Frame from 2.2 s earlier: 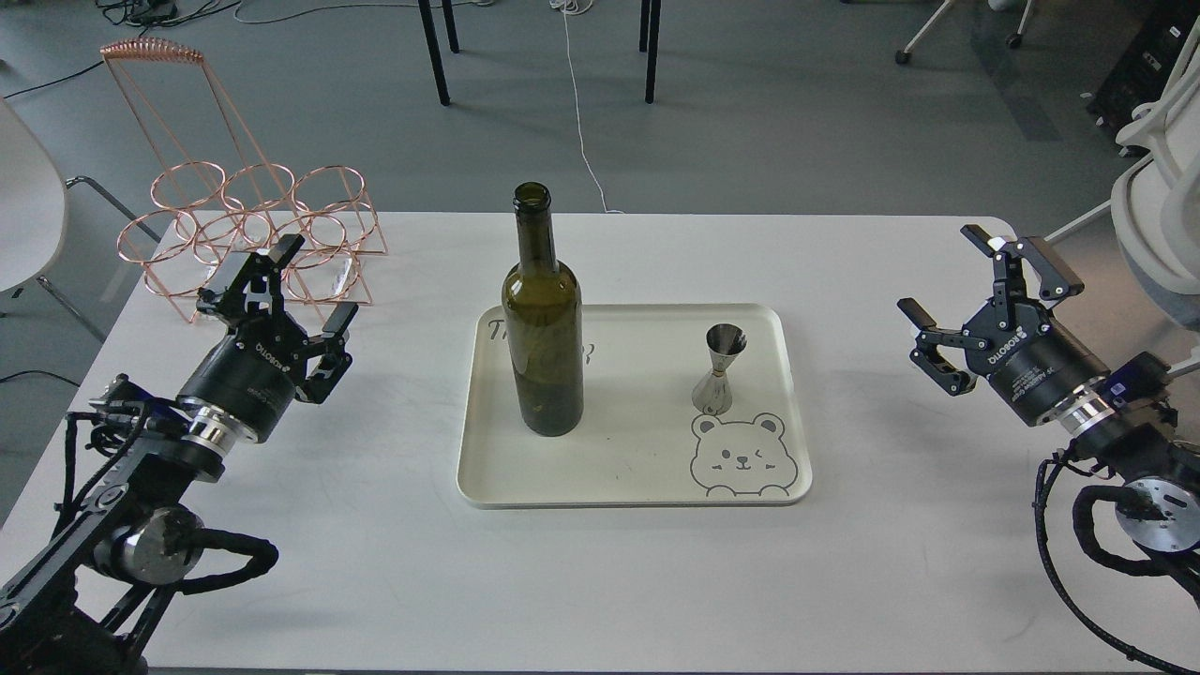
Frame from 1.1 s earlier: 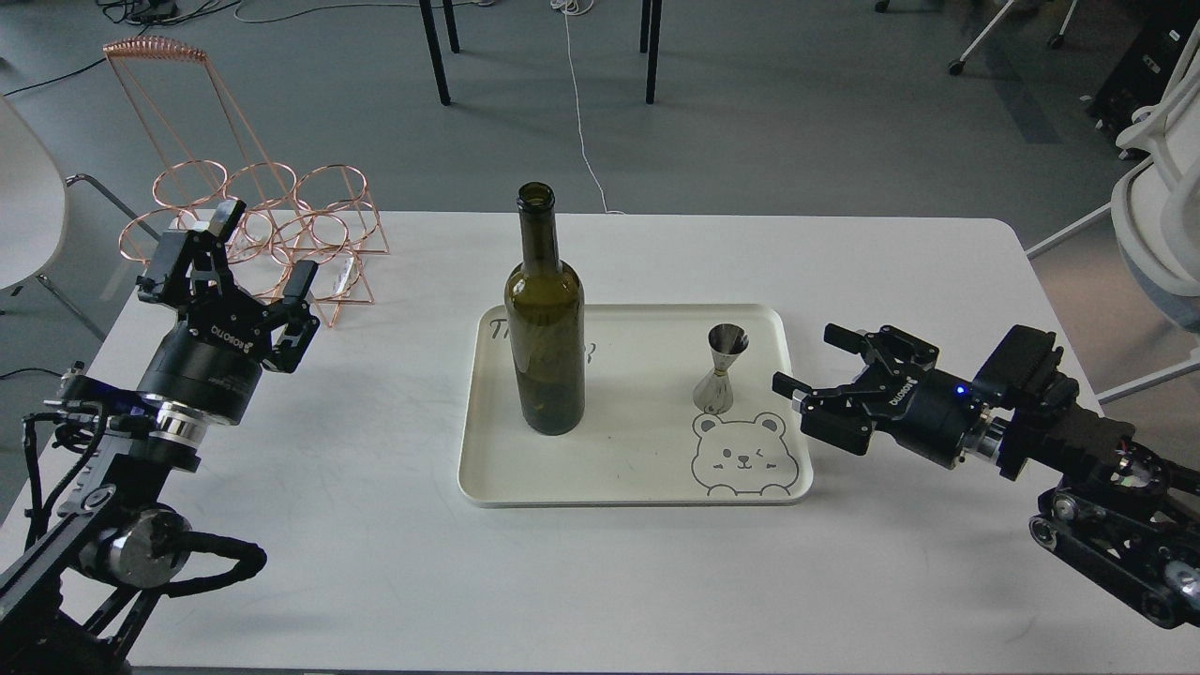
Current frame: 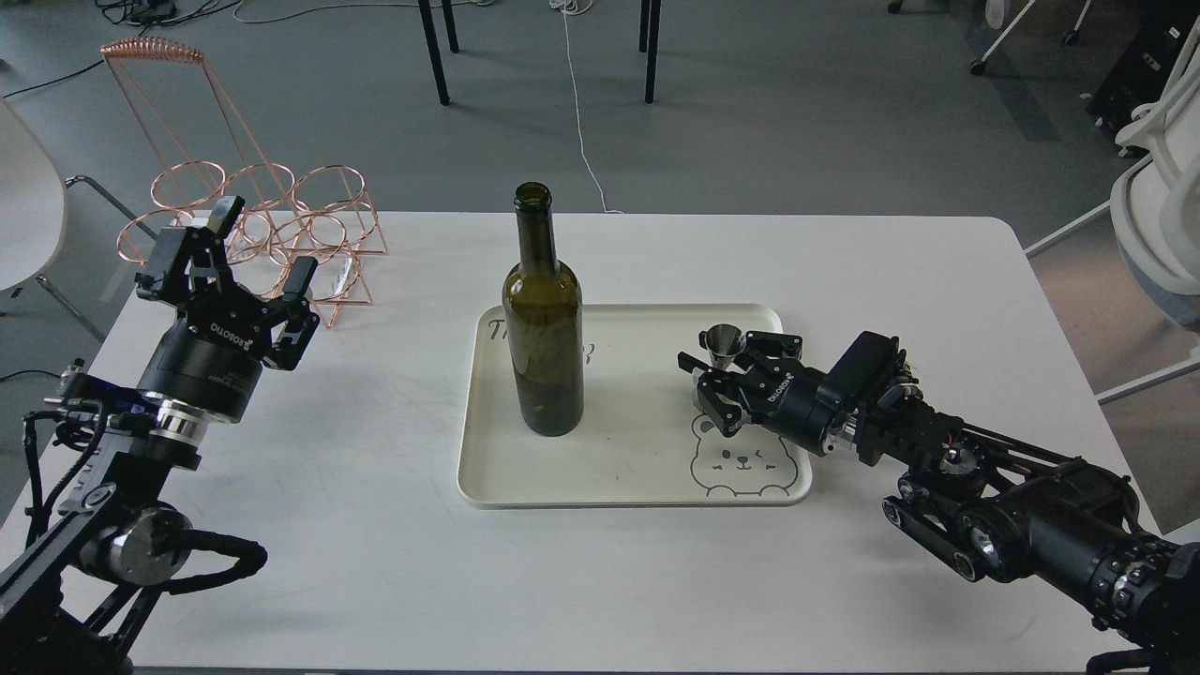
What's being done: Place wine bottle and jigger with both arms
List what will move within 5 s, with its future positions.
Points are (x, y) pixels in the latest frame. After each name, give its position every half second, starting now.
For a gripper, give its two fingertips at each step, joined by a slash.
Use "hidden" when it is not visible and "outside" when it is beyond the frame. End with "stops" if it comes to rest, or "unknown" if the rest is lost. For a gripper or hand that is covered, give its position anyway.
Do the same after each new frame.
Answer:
steel jigger: (718, 369) (818, 364) (954, 358) (965, 362) (947, 364) stops
robot's left gripper: (239, 201)/(313, 257) (235, 192)/(310, 249) (235, 190)/(310, 247) (235, 188)/(310, 246) (236, 186)/(312, 244) (237, 186)/(313, 244) (233, 170)/(315, 230) (370, 235)/(370, 262) (488, 283)/(439, 229) (567, 277)/(520, 221) (598, 229)/(584, 213)
robot's right gripper: (684, 356)/(689, 351) (786, 266)/(792, 261) (933, 323)/(941, 319) (929, 342)/(945, 336) (909, 353)/(961, 333) (965, 406)/(1025, 386) (1020, 218)/(1017, 277) (912, 218)/(873, 288) (904, 233)/(869, 301) stops

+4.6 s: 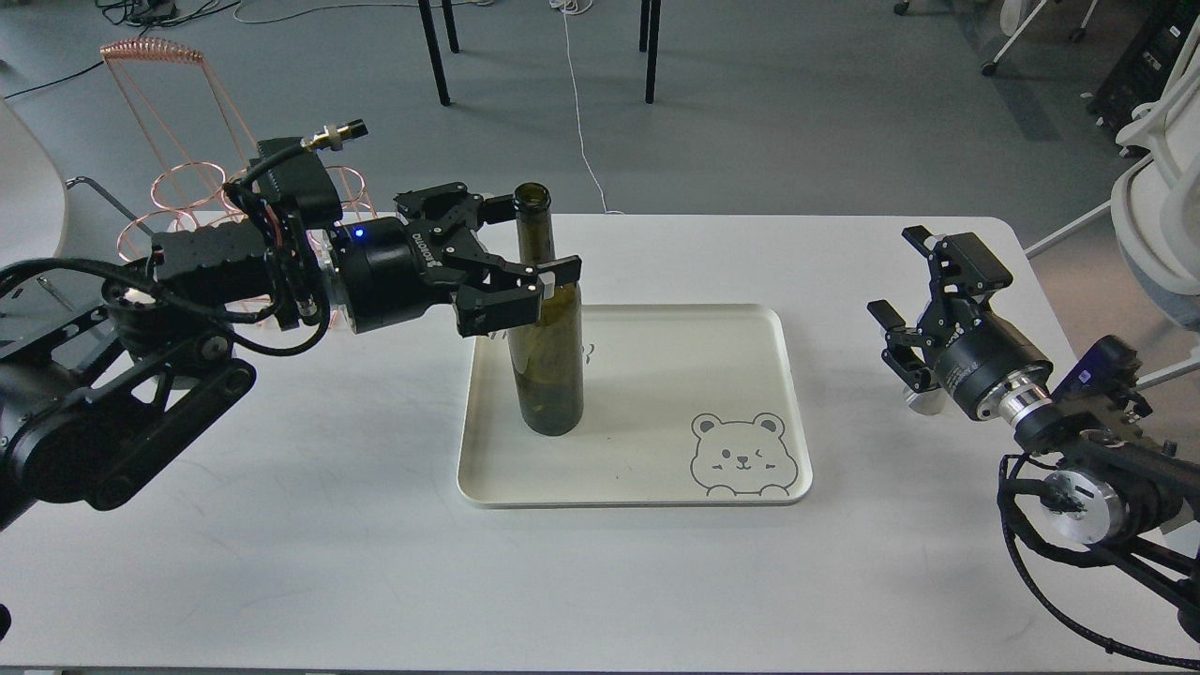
dark green wine bottle: (544, 326) (537, 307) (518, 225) (367, 155) (279, 124) (278, 138) (278, 152) (288, 189) (294, 208) stops
robot's left gripper: (584, 268)/(539, 213) (601, 232)/(596, 226) (574, 84)/(570, 78) outside outside outside (279, 1)/outside (296, 82)/(286, 78) (319, 107)/(273, 91) (308, 111)/(238, 90) (321, 92)/(296, 118)
robot's right gripper: (911, 230)/(876, 298) (912, 230)/(877, 298) (915, 229)/(880, 297) (914, 234)/(879, 302) (911, 243)/(877, 310) (911, 246)/(877, 313) (913, 249)/(878, 316) (913, 256)/(879, 322) (913, 258)/(879, 325) (912, 259)/(878, 326) (922, 222)/(879, 289)

